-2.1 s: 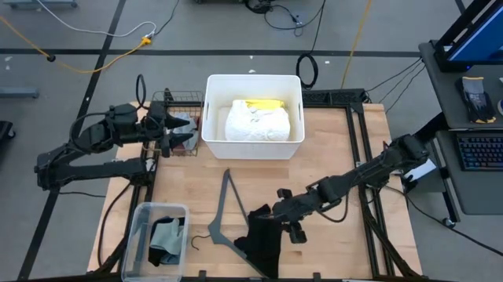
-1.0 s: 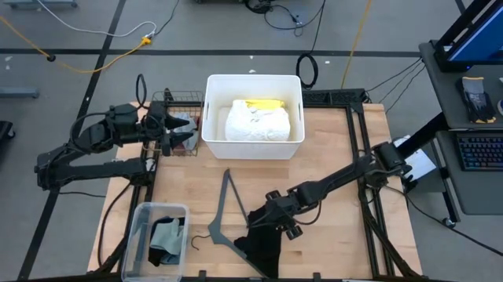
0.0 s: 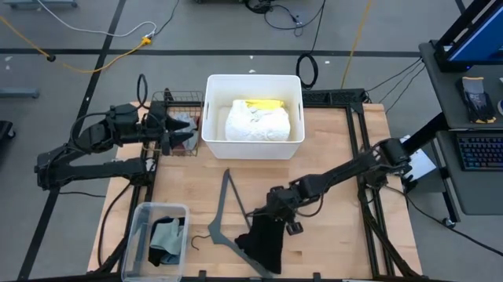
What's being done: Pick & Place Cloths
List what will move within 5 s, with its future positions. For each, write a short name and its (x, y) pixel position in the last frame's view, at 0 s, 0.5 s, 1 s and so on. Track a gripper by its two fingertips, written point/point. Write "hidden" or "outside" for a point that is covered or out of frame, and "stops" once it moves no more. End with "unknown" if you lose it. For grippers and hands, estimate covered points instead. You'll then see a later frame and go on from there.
black cloth: (262, 239) (258, 208) (254, 178) (246, 165) (235, 165) (227, 162) (224, 156) (209, 135) (182, 91) (180, 98) (178, 106)
robot's left gripper: (190, 124)/(194, 134) (192, 132)/(193, 142) (208, 134)/(204, 145) (228, 137)/(220, 150) (235, 140)/(227, 153) (230, 151)/(218, 164) (223, 150)/(222, 151) (203, 127)/(203, 127) (178, 77)/(178, 77) (161, 73)/(161, 73) (167, 86)/(168, 86)
robot's right gripper: (276, 221)/(276, 221) (264, 200)/(264, 200) (257, 148)/(257, 148) (239, 128)/(239, 128) (219, 122)/(219, 122) (215, 114)/(215, 114) (215, 116)/(215, 115) (219, 142)/(217, 134) (236, 153)/(234, 141) (251, 150)/(248, 139) (253, 151)/(250, 140)

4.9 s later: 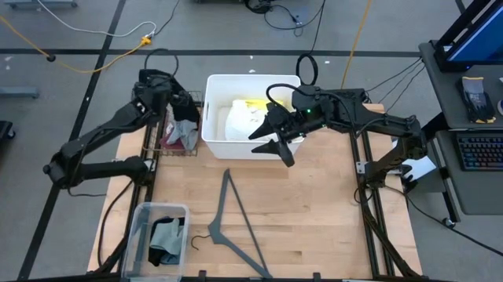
black cloth: (178, 104) (178, 111) (177, 116) stops
robot's left gripper: (168, 82)/(168, 82) (170, 103)/(170, 103) (174, 116)/(175, 116) (170, 117)/(181, 119) (175, 114)/(187, 117) (170, 115)/(179, 119) (155, 123)/(157, 134) (152, 132)/(152, 145) (164, 126)/(165, 138) (178, 127)/(177, 139) (187, 136)/(188, 148)
robot's right gripper: (253, 151)/(250, 140) (253, 151)/(250, 140) (253, 151)/(250, 140) (256, 154)/(254, 143) (267, 161)/(265, 151) (277, 139)/(279, 128) (294, 140)/(296, 131) (305, 143)/(307, 134) (321, 143)/(322, 135) stops

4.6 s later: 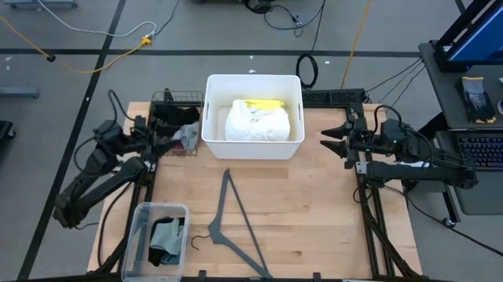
robot's left gripper: (180, 128)/(180, 140) (189, 136)/(189, 149) (183, 140)/(186, 152) (191, 142)/(193, 153) stops
robot's right gripper: (320, 141)/(320, 133) (320, 142)/(320, 134) (322, 146)/(323, 138) (325, 150)/(326, 143) (319, 153)/(321, 146) (317, 156)/(318, 149) stops

